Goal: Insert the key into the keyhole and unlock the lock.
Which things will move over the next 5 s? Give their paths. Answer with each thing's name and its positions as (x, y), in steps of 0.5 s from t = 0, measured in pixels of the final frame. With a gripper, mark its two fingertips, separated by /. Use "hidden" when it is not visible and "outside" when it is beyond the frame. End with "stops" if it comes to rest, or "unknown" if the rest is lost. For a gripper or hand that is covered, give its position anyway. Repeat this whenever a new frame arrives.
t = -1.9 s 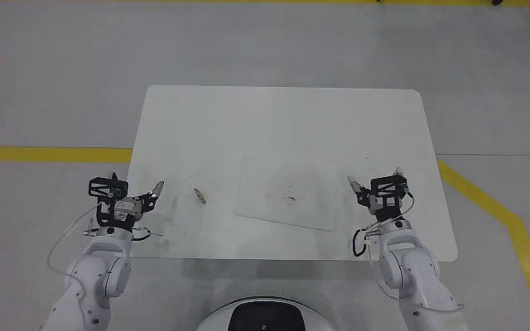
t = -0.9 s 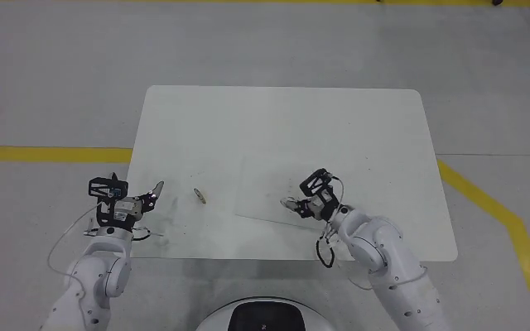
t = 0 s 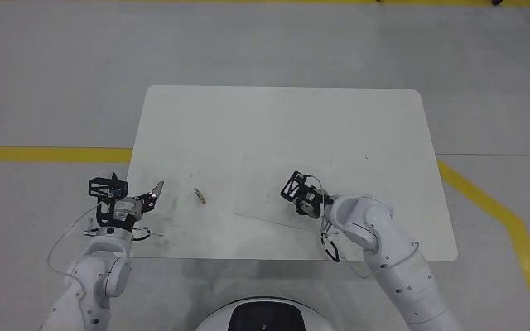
small silver key: hidden hidden (295, 159) (293, 155) (285, 157) (270, 163) (264, 167) (266, 168) (267, 168) (267, 171) (267, 175)
robot's left gripper: (110, 176)/(165, 184) (110, 176)/(165, 184) (110, 176)/(165, 184) (163, 164)/(189, 171) (199, 169)/(205, 166) (244, 174)/(223, 148) (261, 171)/(258, 162) (262, 166)/(262, 166) (260, 163)/(260, 163) (259, 164)/(259, 164) (261, 170)/(261, 170)
robot's right gripper: (289, 195)/(289, 195) (304, 162)/(305, 161) (297, 155)/(297, 155) (293, 150)/(293, 150) (291, 151)/(292, 151) (271, 156)/(271, 156) (265, 160)/(265, 160) (269, 164)/(269, 164) (269, 170)/(269, 171) (271, 172)/(276, 176) (269, 174)/(272, 176)

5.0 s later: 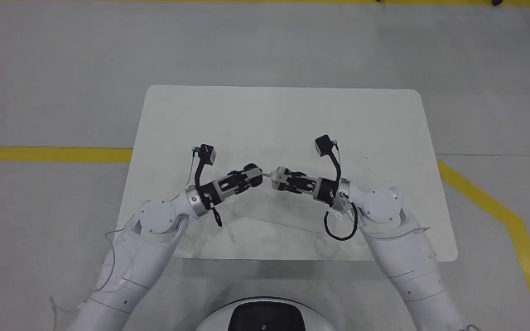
small silver key: (267, 175) (274, 169) (280, 164) (287, 158) (312, 147) (328, 141) stops
robot's left gripper: (261, 170)/(261, 170) (261, 168)/(261, 167) (264, 171)/(264, 170) (243, 159)/(243, 153) (154, 152)/(171, 149) (152, 200)/(180, 182) (170, 204)/(200, 174) (172, 191)/(207, 164) (160, 191)/(199, 166) (153, 196)/(197, 176) (171, 193)/(197, 182)
robot's right gripper: (269, 174)/(272, 176) (267, 173)/(269, 175) (268, 177)/(268, 177) (288, 161)/(288, 161) (330, 145)/(330, 145) stops

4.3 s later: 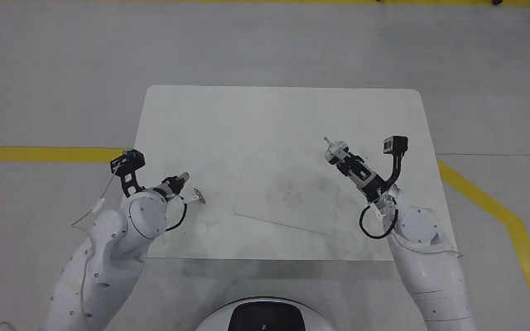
robot's left gripper: (146, 196)/(190, 172) (165, 193)/(202, 177) (174, 194)/(193, 186) (172, 185)/(199, 175) (133, 149)/(191, 152) (128, 144)/(186, 144) (122, 100)/(177, 127) (98, 102)/(154, 120) (98, 115)/(148, 152) (151, 168)/(173, 213) (174, 183)/(183, 219)

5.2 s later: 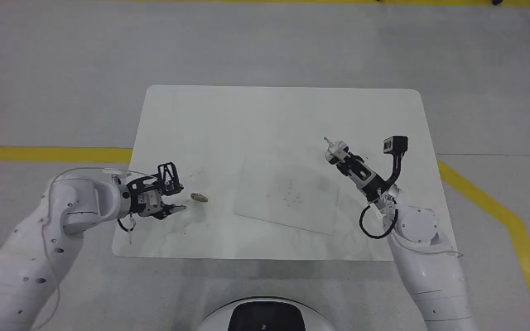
brass padlock: (200, 198) (200, 198) (199, 195) (200, 179) (202, 154) (206, 152) (210, 148) (210, 148) (210, 148) (233, 137) (241, 123)
robot's left gripper: (180, 187)/(186, 211) (192, 187)/(195, 205) (201, 195)/(201, 196) (205, 171)/(206, 171) (200, 148)/(201, 148) (205, 144)/(205, 144) (208, 142)/(208, 143) (208, 142)/(208, 143) (208, 142)/(208, 143) (230, 132)/(231, 132) (262, 131)/(262, 131)

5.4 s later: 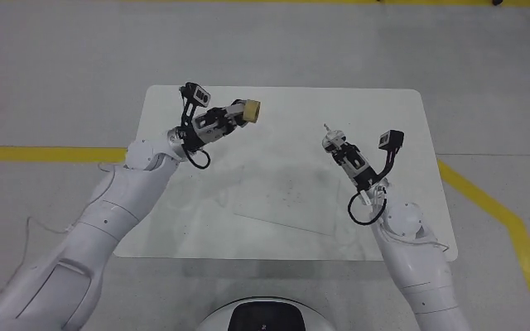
small silver key: (328, 129) (327, 112) (317, 107) (315, 108) (315, 114) (311, 124) (304, 134) (300, 141) (306, 138) (296, 145) (296, 146)
brass padlock: (248, 111) (278, 126) (292, 133) (284, 124) (278, 123) (277, 130) (278, 134) (280, 139) (284, 142) (286, 133) (286, 135)
robot's left gripper: (248, 107)/(248, 107) (284, 125)/(283, 125) (296, 135)/(296, 135) (289, 125)/(289, 124) (281, 111)/(281, 111) (281, 126)/(281, 125) (283, 136)/(283, 135) (285, 140)/(285, 140) (289, 140)/(289, 139) (289, 131)/(289, 130) (288, 132)/(288, 131)
robot's right gripper: (328, 133)/(328, 133) (329, 111)/(329, 111) (318, 110)/(318, 110) (303, 122)/(303, 122) (327, 108)/(327, 109) (320, 118)/(320, 118) (297, 151)/(297, 151) (301, 146)/(301, 145) (307, 141)/(307, 141) (297, 148)/(296, 148) (298, 148)/(298, 147)

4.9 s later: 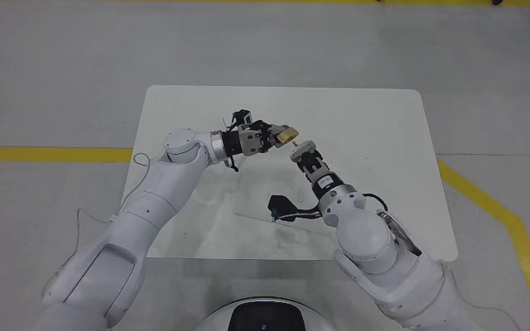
small silver key: (296, 146) (294, 146) (291, 146) (288, 143) (287, 141) hidden (281, 134) (280, 130) stops
brass padlock: (286, 134) (285, 137) (285, 139) (284, 137) (283, 136) (281, 134) (276, 128) (275, 123) stops
robot's left gripper: (289, 131)/(289, 131) (288, 133)/(288, 133) (290, 136)/(290, 135) (289, 134)/(289, 134) (289, 134)/(289, 134) (287, 134)/(287, 133) (278, 125)/(278, 124) (278, 115)/(278, 115) stops
robot's right gripper: (299, 148)/(299, 147) (295, 148)/(295, 147) (292, 149)/(292, 149) (291, 145)/(290, 144) (289, 140)/(289, 140) (299, 154)/(280, 123) (302, 161)/(298, 113) (279, 159)/(305, 105) (271, 144)/(283, 120) (277, 143)/(288, 120) (281, 131)/(281, 130)

